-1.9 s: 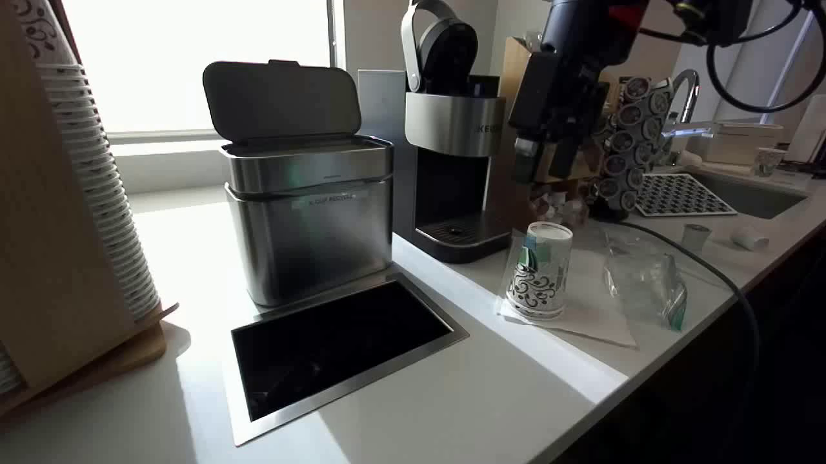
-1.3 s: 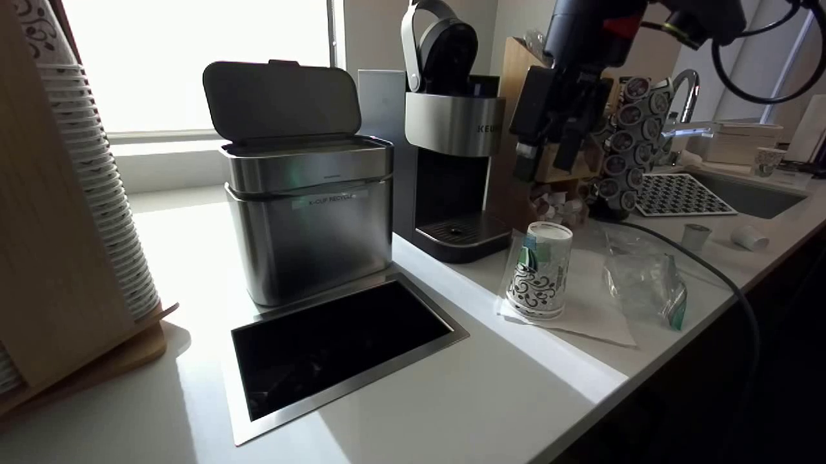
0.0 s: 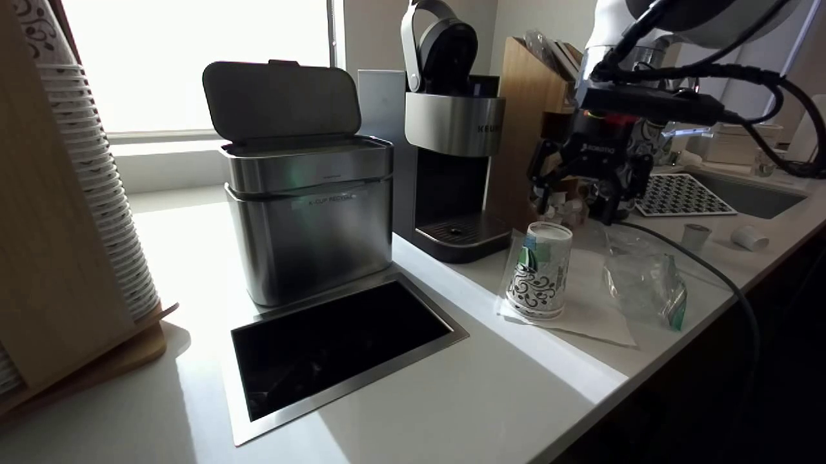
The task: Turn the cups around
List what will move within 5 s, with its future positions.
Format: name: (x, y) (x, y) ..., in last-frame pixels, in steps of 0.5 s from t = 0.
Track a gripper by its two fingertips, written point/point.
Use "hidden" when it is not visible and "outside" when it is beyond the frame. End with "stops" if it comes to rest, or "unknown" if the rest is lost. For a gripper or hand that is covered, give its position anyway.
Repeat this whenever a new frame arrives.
patterned paper cup: (541, 271) (541, 271) (541, 271) (541, 271) (541, 271) (539, 271) (533, 271) (523, 270) (521, 266) (531, 252) (560, 244)
white paper napkin: (565, 293) (565, 293) (565, 293) (565, 293) (565, 293) (564, 293) (558, 293) (548, 293) stops
gripper: (603, 224)/(543, 215) (602, 226)/(541, 214) (604, 228)/(544, 212) (600, 241)/(542, 222) (589, 249)/(534, 229) (575, 258)/(522, 236) (565, 263)/(513, 240) (549, 266)/(515, 251) (545, 262)/(514, 249) (555, 245)/(523, 232) (584, 228)/(550, 220)

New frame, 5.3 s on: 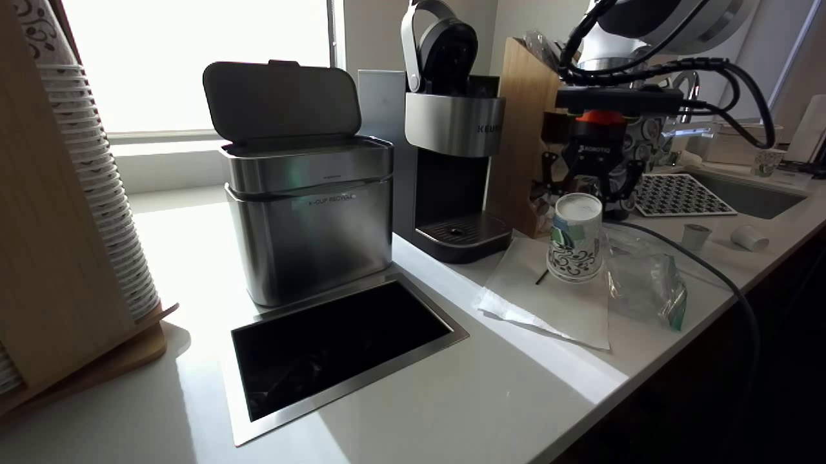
patterned paper cup: (576, 240) (583, 244) (590, 249) (596, 253) (593, 258) (585, 274) (577, 287) stops
clear plastic zip bag: (645, 281) (653, 281) (660, 280) (667, 280) stops
gripper: (597, 226)/(562, 220) (614, 226)/(578, 225) (615, 229)/(579, 229) (611, 235)/(576, 236) (614, 234)/(571, 235) (621, 228)/(562, 229) (604, 223)/(547, 218) (583, 221)/(528, 204) (604, 220)/(548, 202) (610, 222)/(554, 204) (616, 224)/(563, 209)

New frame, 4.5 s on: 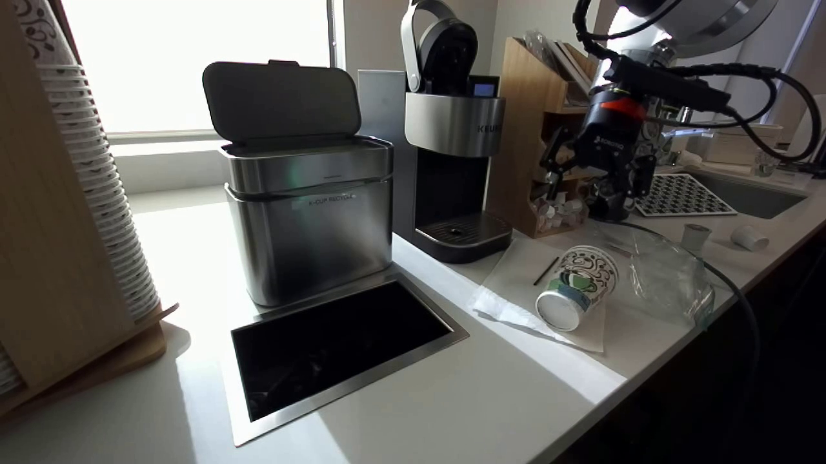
gripper: (610, 222)/(554, 204) (617, 224)/(564, 210) (615, 234)/(574, 223) (613, 241)/(579, 231) (603, 249)/(574, 237) (592, 257)/(574, 249) (580, 252)/(579, 252) (579, 250)/(577, 249) (588, 246)/(572, 236) (593, 259)/(576, 248) (576, 261)/(573, 258)

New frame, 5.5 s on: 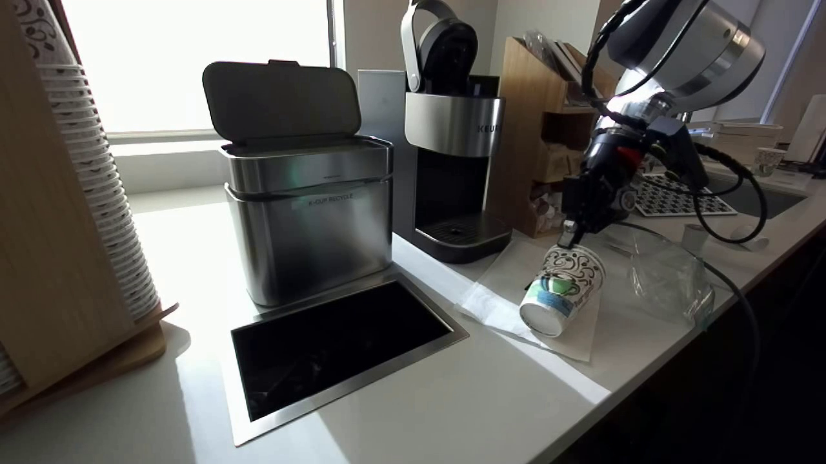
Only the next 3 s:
patterned paper cup: (563, 290) (578, 267) (592, 249) (593, 249) (586, 252) (589, 255) (593, 257)
gripper: (568, 253)/(566, 251) (571, 226)/(569, 225) (583, 215)/(582, 215) (580, 211)/(579, 211) (579, 209)/(570, 213) (588, 200)/(566, 208) (597, 173)/(569, 180)

